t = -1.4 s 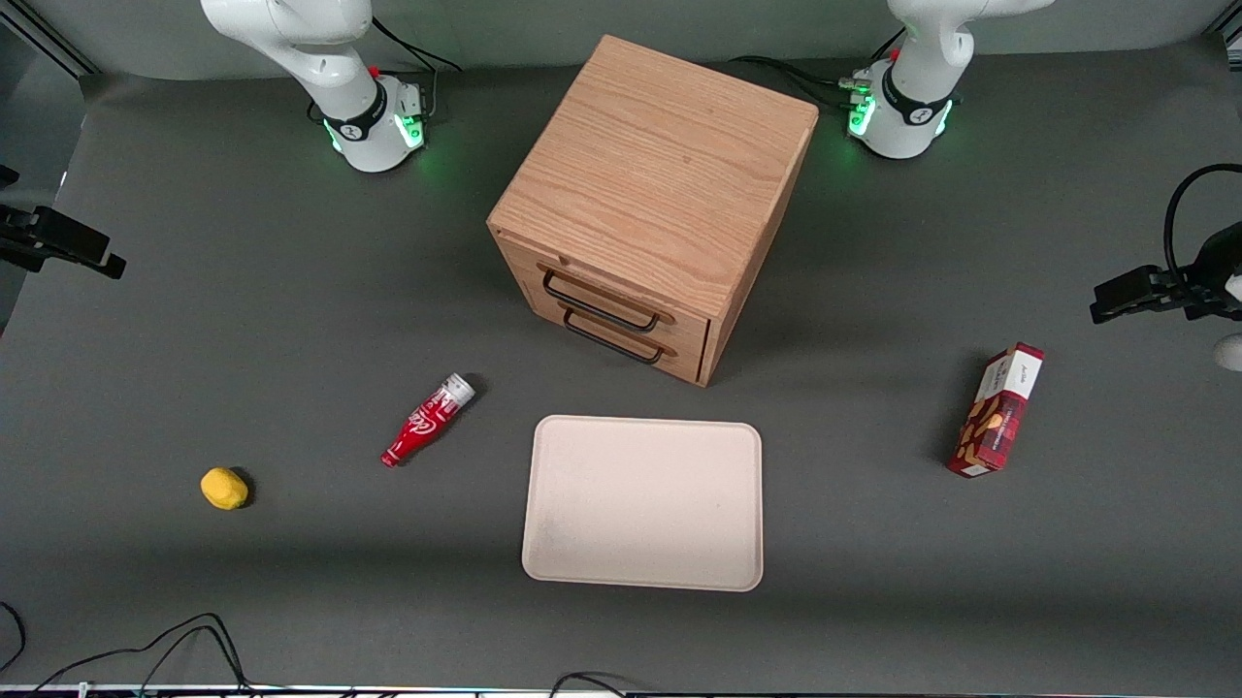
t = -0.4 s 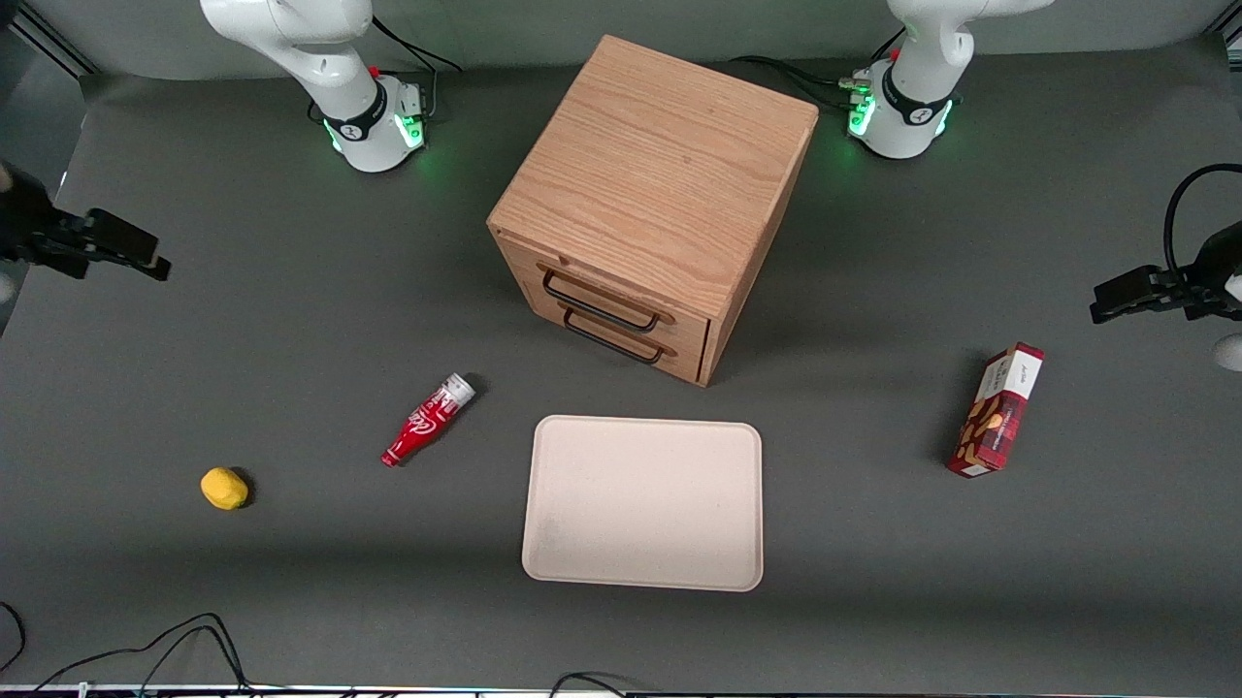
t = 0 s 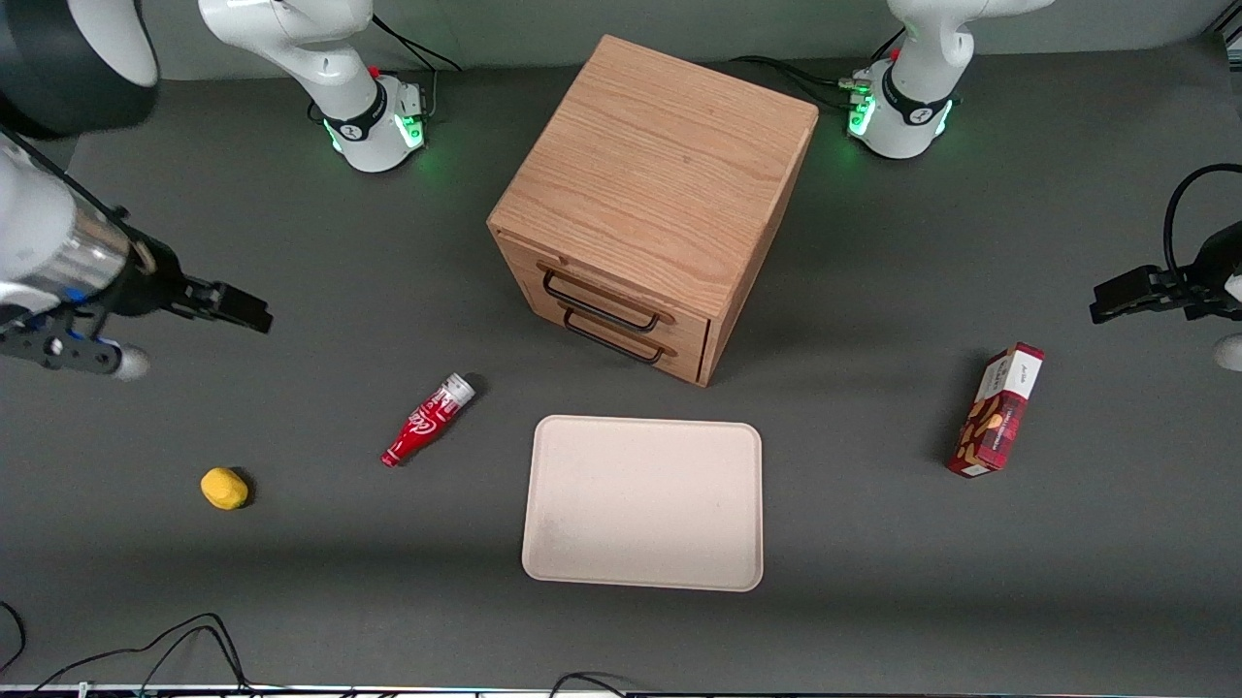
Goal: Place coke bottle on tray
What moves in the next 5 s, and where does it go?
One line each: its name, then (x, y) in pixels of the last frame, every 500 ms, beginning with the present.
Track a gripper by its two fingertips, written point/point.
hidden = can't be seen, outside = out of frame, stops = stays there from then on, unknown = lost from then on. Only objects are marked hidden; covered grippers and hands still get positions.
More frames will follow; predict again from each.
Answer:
red coke bottle: (429, 419) (429, 419) (429, 419) (429, 419) (429, 419) (429, 419) (432, 422) (422, 427) (438, 441) (454, 456) (474, 470)
gripper: (200, 312)/(267, 325) (304, 392)/(362, 411) (370, 431)/(418, 454) (393, 421)/(434, 446) (409, 411)/(446, 438) (413, 409)/(449, 436) (422, 415)/(444, 432) (410, 418)/(432, 435) (312, 391)/(340, 413) (304, 399)/(336, 420) (456, 465)/(491, 479)

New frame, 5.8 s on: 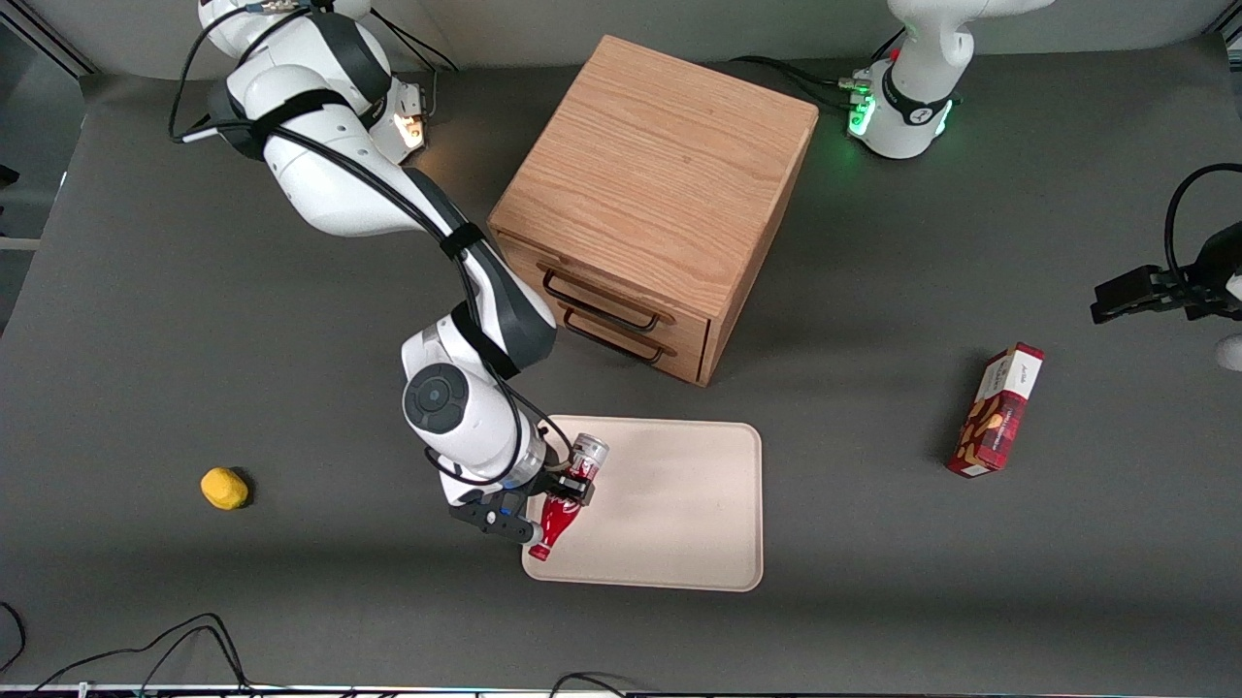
gripper: (554, 489)/(583, 500) (560, 493)/(588, 503) (544, 494)/(574, 499) (537, 489)/(567, 490) (539, 486)/(574, 487) (529, 488)/(579, 489) (502, 493)/(555, 496) (295, 406)/(354, 422) (307, 378)/(367, 392) (274, 372)/(337, 382) (201, 355)/(268, 361)

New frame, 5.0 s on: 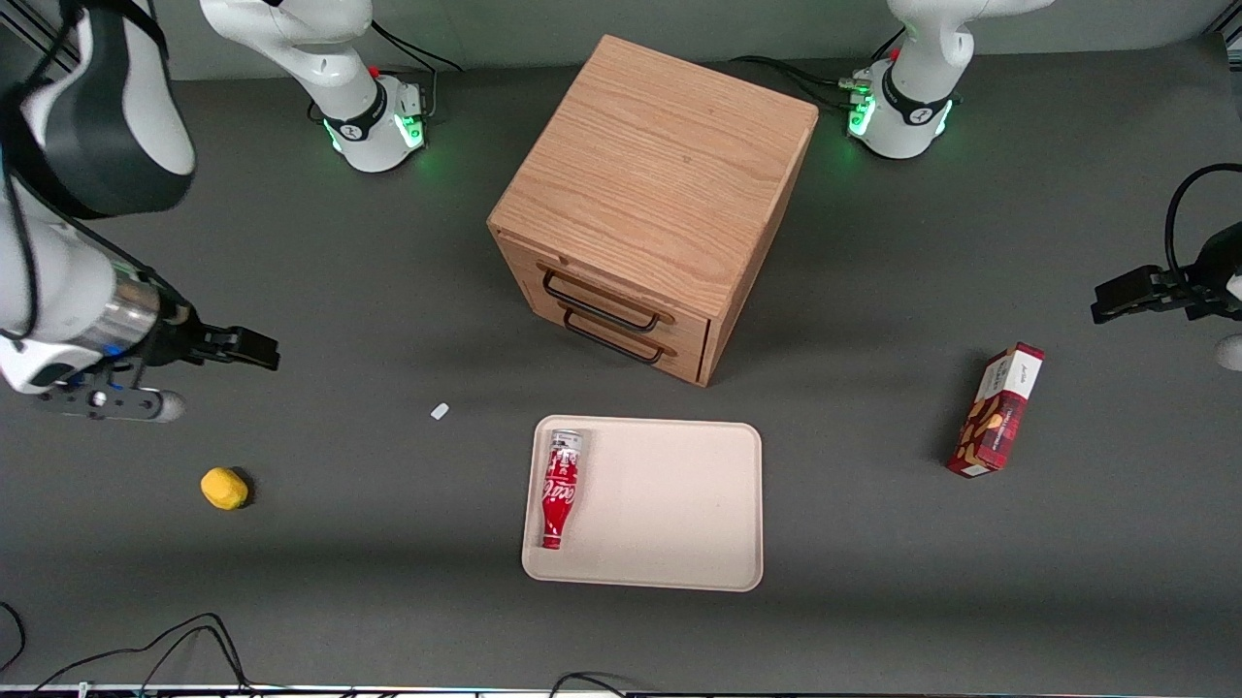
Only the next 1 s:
gripper: (207, 357)/(275, 362) (141, 329)/(213, 336) (122, 298)/(198, 300)

